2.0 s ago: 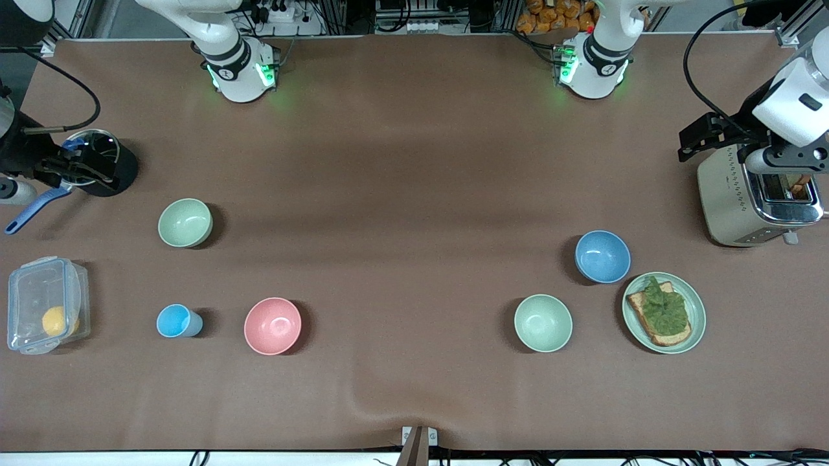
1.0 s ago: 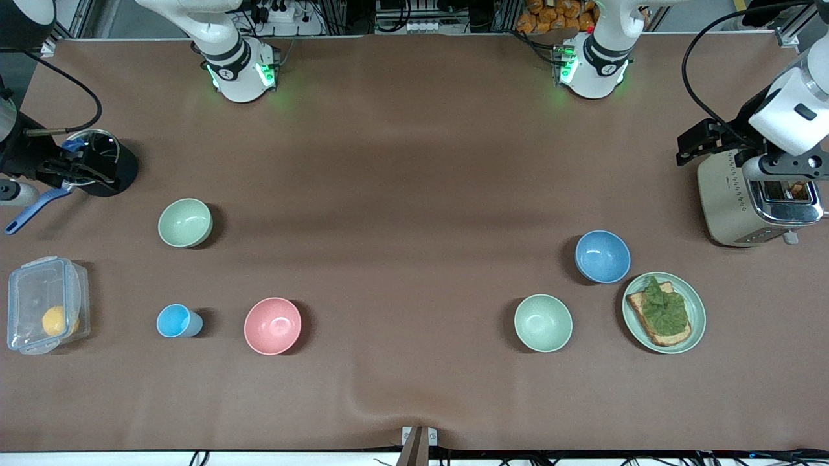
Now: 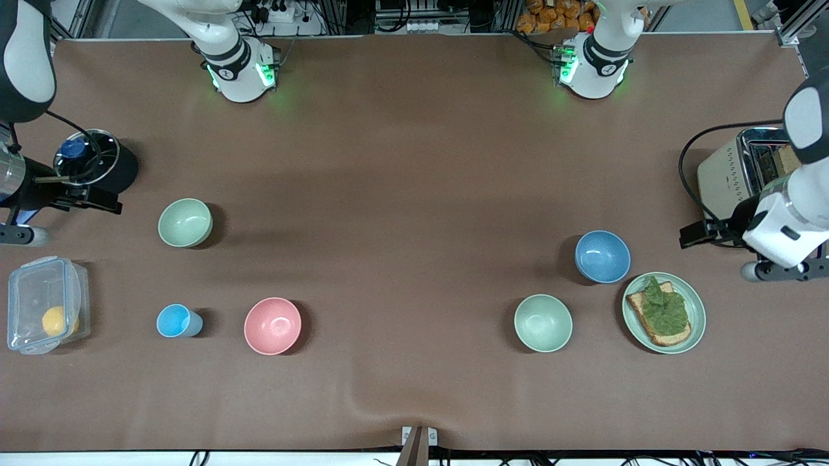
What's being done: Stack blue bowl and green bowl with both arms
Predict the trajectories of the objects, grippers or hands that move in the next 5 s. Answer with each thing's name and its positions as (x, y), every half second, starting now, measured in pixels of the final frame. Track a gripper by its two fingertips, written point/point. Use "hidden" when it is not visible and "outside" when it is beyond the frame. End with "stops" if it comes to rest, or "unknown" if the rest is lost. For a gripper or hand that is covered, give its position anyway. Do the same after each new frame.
green bowl: (185, 223) (185, 223) (185, 223) (185, 223) (185, 223) (189, 224) (190, 222) (212, 219) (282, 215) (354, 212) (410, 200)
blue bowl: (602, 256) (602, 256) (602, 256) (602, 256) (602, 256) (602, 256) (603, 257) (604, 260) (617, 272) (626, 278) (601, 270)
robot's left gripper: (683, 246)/(731, 242) (693, 260)/(736, 252) (671, 250)/(710, 245) (636, 250)/(673, 248) (618, 254)/(652, 253) (610, 259)/(643, 258) (614, 262)/(632, 262) (619, 263)/(623, 263) (639, 273)/(642, 272) (645, 280)/(647, 279) (617, 268)/(619, 267)
robot's right gripper: (71, 207)/(119, 209) (78, 213)/(119, 214) (106, 225)/(141, 226) (131, 229)/(163, 229) (143, 231)/(173, 230) (164, 231)/(172, 230) (170, 223)/(171, 223) (188, 218)/(189, 218) (259, 207)/(260, 208) (340, 202)/(341, 203) (393, 190)/(394, 190)

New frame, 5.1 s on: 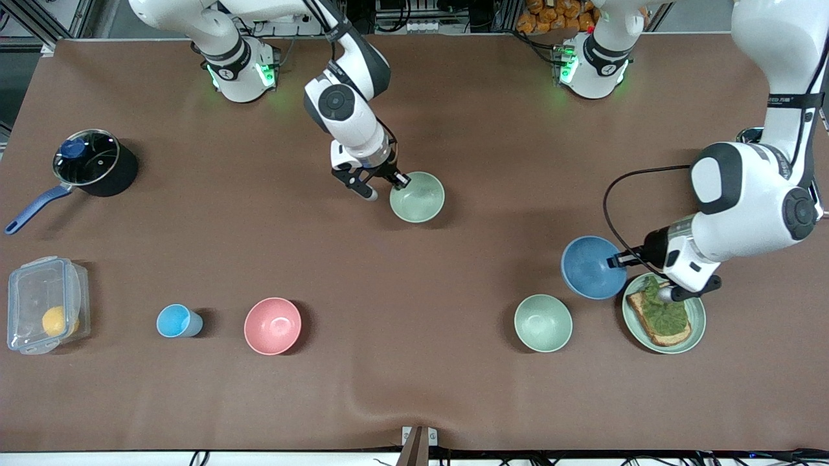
blue bowl: (593, 267) (547, 248) (538, 235) (507, 211) (474, 191) (461, 188) (450, 188) (441, 192) (434, 198) (430, 197) (427, 195)
robot's left gripper: (610, 264)/(611, 264) (564, 246)/(566, 246) (555, 232)/(557, 231) (522, 207)/(524, 207) (490, 188)/(492, 187) (479, 183)/(481, 182) (468, 183)/(470, 182) (459, 186)/(461, 186) (453, 192)/(455, 192) (447, 189)/(450, 188) (437, 187)/(462, 178)
robot's right gripper: (398, 187)/(399, 188) (408, 187)/(409, 188) (394, 187)/(408, 199) (372, 188)/(388, 216) (379, 194)/(386, 226) (391, 199)/(395, 230) stops

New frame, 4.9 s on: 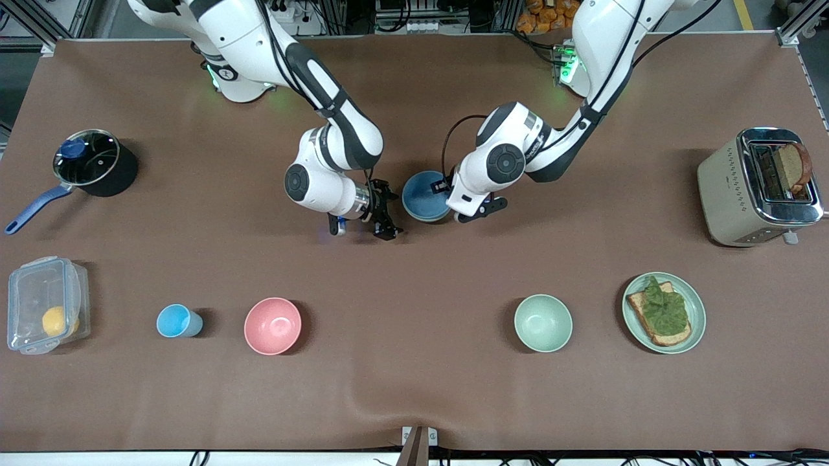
robot's left gripper: (438, 187)/(459, 179) (452, 201)/(484, 187) (505, 238)/(542, 222) (593, 275)/(635, 265) (688, 301)/(732, 298) (672, 303)/(715, 300) (663, 252)/(711, 249) (672, 182)/(726, 180) (661, 163)/(715, 162) (690, 156)/(744, 154) (706, 147)/(762, 147)
robot's right gripper: (396, 199)/(400, 230) (394, 198)/(400, 228) (357, 191)/(371, 220) (296, 181)/(320, 208) (226, 179)/(259, 201) (125, 189)/(164, 206) (71, 198)/(116, 209) (53, 183)/(104, 192) (59, 182)/(110, 189) (47, 181)/(100, 187) (47, 181)/(100, 187)

